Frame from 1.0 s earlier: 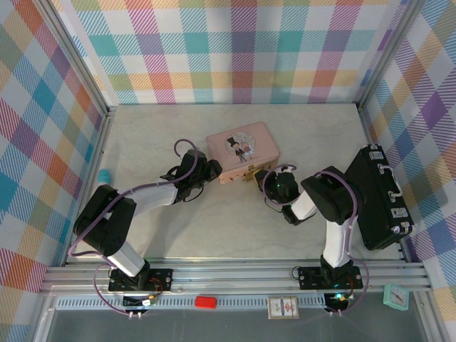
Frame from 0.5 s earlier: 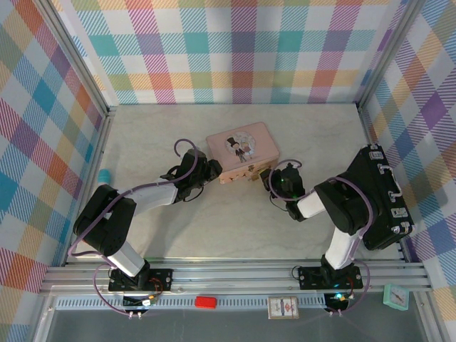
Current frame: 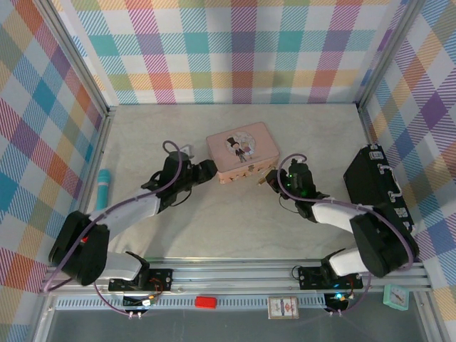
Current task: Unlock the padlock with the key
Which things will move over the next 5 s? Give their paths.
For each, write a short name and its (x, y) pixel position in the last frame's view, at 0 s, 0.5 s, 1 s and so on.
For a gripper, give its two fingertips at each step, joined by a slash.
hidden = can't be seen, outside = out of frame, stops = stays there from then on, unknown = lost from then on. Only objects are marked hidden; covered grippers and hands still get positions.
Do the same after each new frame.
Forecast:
brass padlock with key: (265, 177) (277, 195) (281, 218) (279, 231) (274, 231) stops
robot's left gripper: (202, 171)/(214, 166) (185, 192)/(199, 190) (175, 197)/(191, 196) (174, 198)/(191, 198) (174, 198)/(190, 198) (164, 190)/(183, 189) (131, 173)/(159, 164) (130, 173)/(155, 166) (144, 175)/(168, 173) (146, 171)/(169, 169) (146, 171)/(170, 169)
robot's right gripper: (267, 175)/(268, 175) (278, 190)/(279, 190) (286, 222)/(287, 222) (275, 228)/(276, 228) (271, 227)/(276, 227) (270, 202)/(282, 202) (285, 160)/(314, 157) (299, 171)/(325, 169) (302, 167)/(326, 166) stops

